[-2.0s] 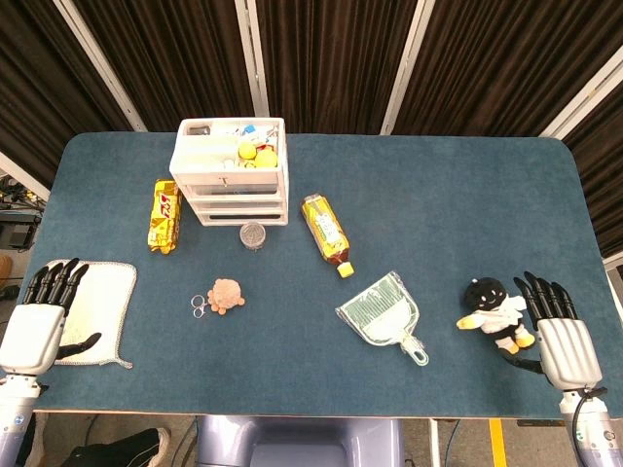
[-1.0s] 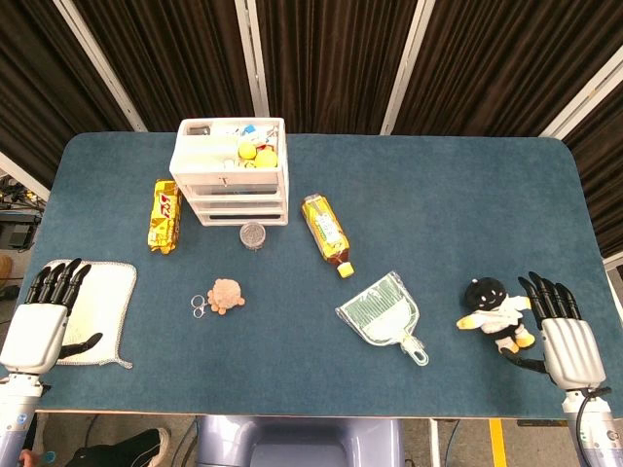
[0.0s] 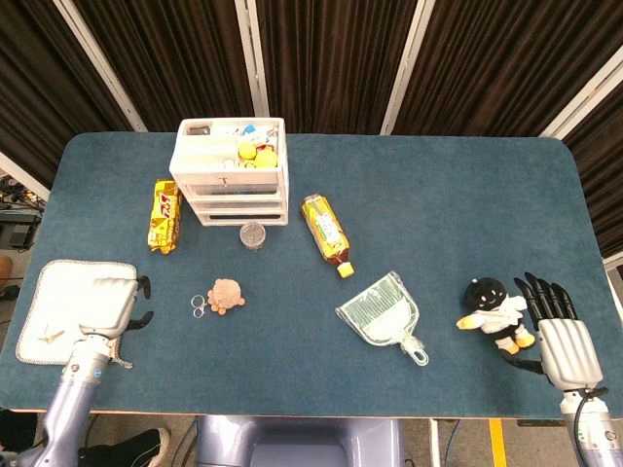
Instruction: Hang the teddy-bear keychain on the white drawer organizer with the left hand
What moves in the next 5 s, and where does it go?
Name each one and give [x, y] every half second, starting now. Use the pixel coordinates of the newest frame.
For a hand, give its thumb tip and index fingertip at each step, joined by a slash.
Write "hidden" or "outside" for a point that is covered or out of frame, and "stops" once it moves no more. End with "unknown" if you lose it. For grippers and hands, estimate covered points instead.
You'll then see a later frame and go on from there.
left robot hand: [152, 312]/[148, 296] [176, 316]/[173, 300] [188, 315]/[185, 303] [195, 312]/[192, 304] [199, 311]/[195, 305] [200, 311]/[196, 305] [201, 310]/[199, 304] [201, 308]/[199, 303] [199, 305]/[197, 301] [199, 297]/[197, 292] [205, 279]/[204, 274]

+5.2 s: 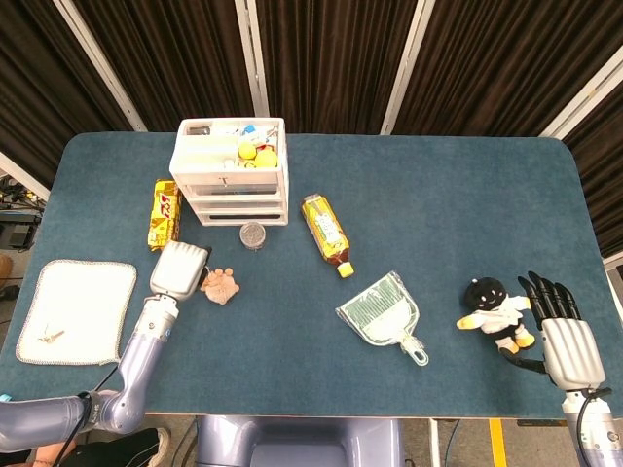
teddy-bear keychain: [219, 285] [227, 258] [231, 234] [231, 218] [232, 211] [233, 209] [235, 208] [234, 206] [228, 206] stops
left robot hand: [207, 270]/[207, 266] [219, 243]/[221, 236] [226, 216]/[229, 207] [228, 198]/[233, 188] [233, 189]/[238, 179] [237, 185]/[242, 174] [237, 182]/[243, 170] [235, 181]/[241, 168] [225, 183]/[229, 171] stops

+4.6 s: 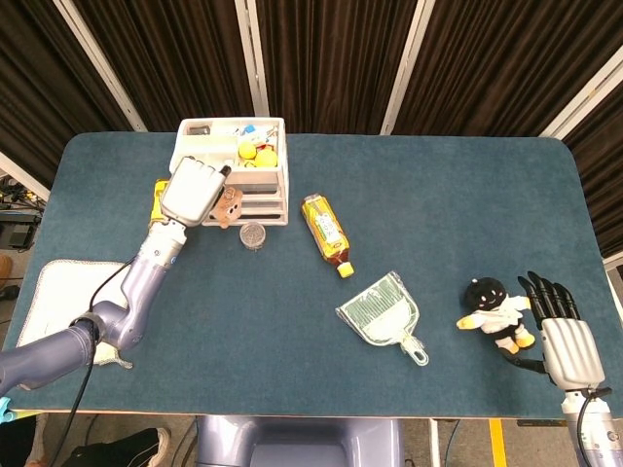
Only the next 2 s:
left robot hand: [224, 184]/[229, 172] [223, 184]/[226, 173] [220, 195]/[226, 175] [222, 199]/[230, 171] [178, 244]/[178, 200]

